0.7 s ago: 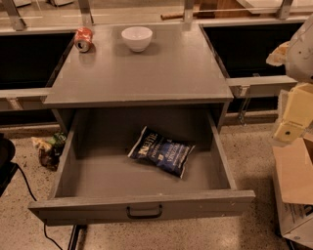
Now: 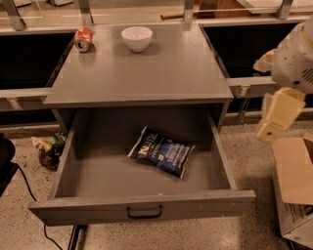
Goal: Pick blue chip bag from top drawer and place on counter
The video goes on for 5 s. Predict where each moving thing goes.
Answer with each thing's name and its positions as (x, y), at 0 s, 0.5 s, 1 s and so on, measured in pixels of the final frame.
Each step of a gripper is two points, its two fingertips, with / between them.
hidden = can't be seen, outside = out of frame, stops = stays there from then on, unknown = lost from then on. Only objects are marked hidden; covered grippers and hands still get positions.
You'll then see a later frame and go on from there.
robot gripper: (263, 139)/(255, 67) (224, 148)/(229, 83) (186, 157)/(204, 98) (182, 160)/(200, 102) (171, 169)/(190, 115) (161, 174)/(180, 126) (153, 173)/(173, 128) (153, 170)/(173, 129) (153, 165)/(169, 134) (154, 158)/(163, 141) (156, 154)/(162, 141)

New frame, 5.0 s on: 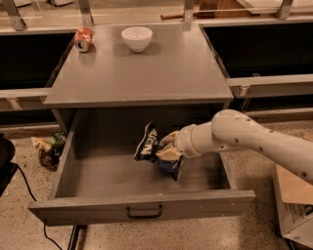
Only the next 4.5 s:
blue chip bag: (160, 151) (172, 139) (173, 129) (167, 114) (155, 85) (151, 82) (144, 69) (139, 57) (135, 54) (134, 56)
robot gripper: (156, 154)/(162, 141) (169, 143)/(173, 128) (171, 134)/(175, 118) (164, 119)/(168, 103) (153, 90)/(154, 72) (150, 86)/(150, 68) (142, 74)/(142, 57) (137, 61)/(138, 45) (133, 58)/(135, 42) (131, 62)/(133, 42)

